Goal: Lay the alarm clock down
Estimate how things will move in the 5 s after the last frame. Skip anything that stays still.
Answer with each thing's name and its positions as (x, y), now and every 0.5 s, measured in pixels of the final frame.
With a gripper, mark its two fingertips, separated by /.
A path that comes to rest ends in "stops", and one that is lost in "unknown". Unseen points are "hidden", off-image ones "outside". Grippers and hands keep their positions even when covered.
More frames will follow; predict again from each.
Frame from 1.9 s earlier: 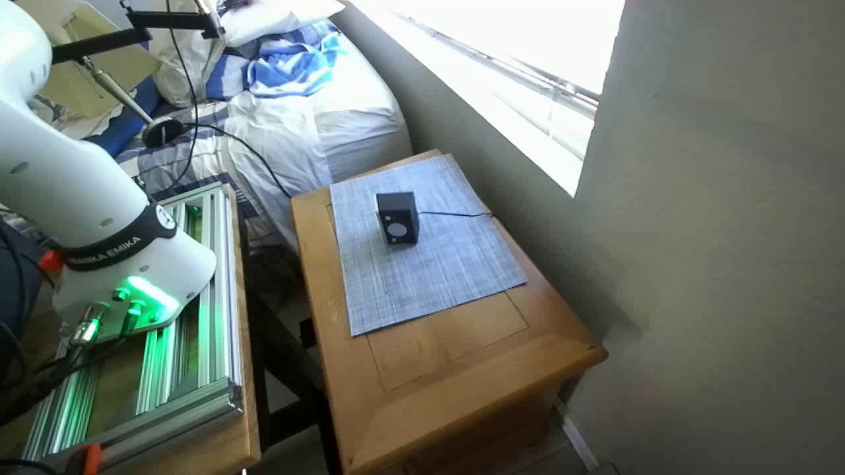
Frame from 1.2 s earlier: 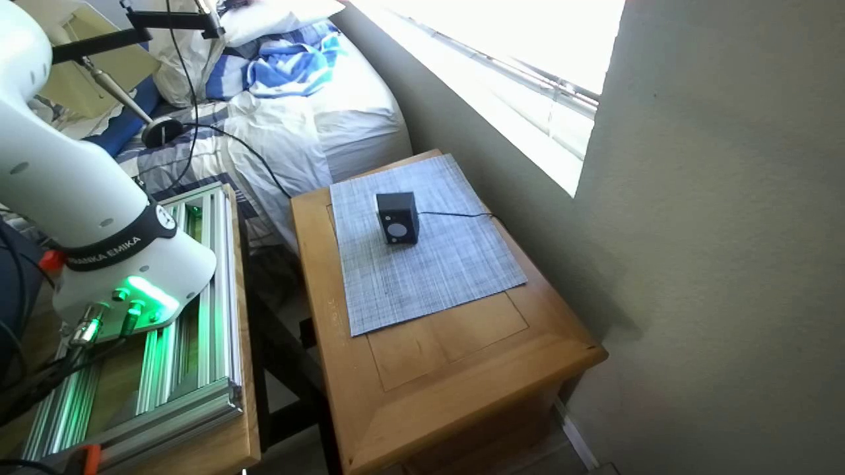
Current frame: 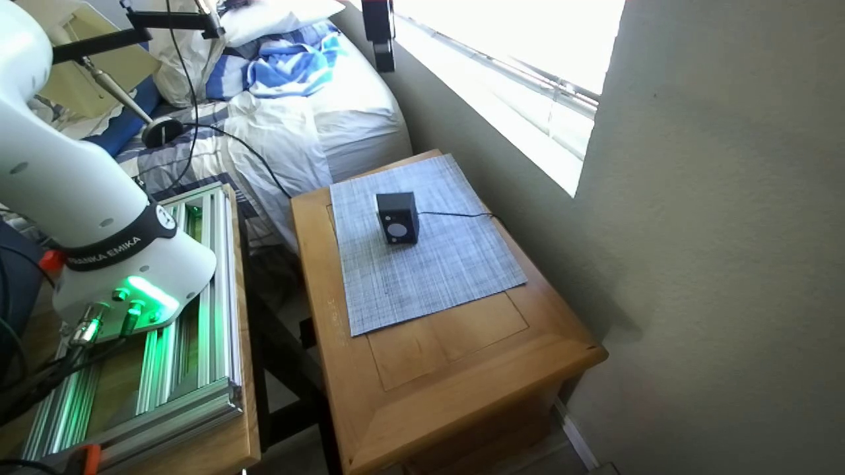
gripper: (388, 69)/(390, 40) (379, 157)/(401, 122) (368, 185)/(399, 152) (367, 185)/(399, 152) (354, 190)/(393, 162) (353, 194)/(395, 172) (346, 209)/(388, 193) (348, 214)/(390, 199) (356, 217)/(397, 203) (362, 215)/(402, 202) (365, 215)/(405, 202)

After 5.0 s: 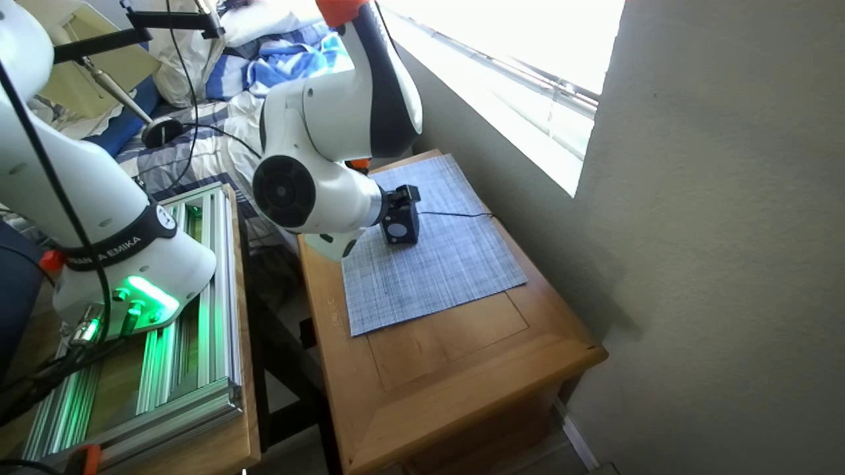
gripper: (365, 215)/(405, 202) (369, 216)/(409, 203) (371, 216)/(410, 205) (373, 220)/(412, 210) (377, 220)/(411, 212) (377, 221)/(411, 212) (379, 224)/(413, 212) (378, 222)/(413, 207) (376, 216)/(412, 200) (387, 217)/(422, 190) (389, 201)/(411, 169)

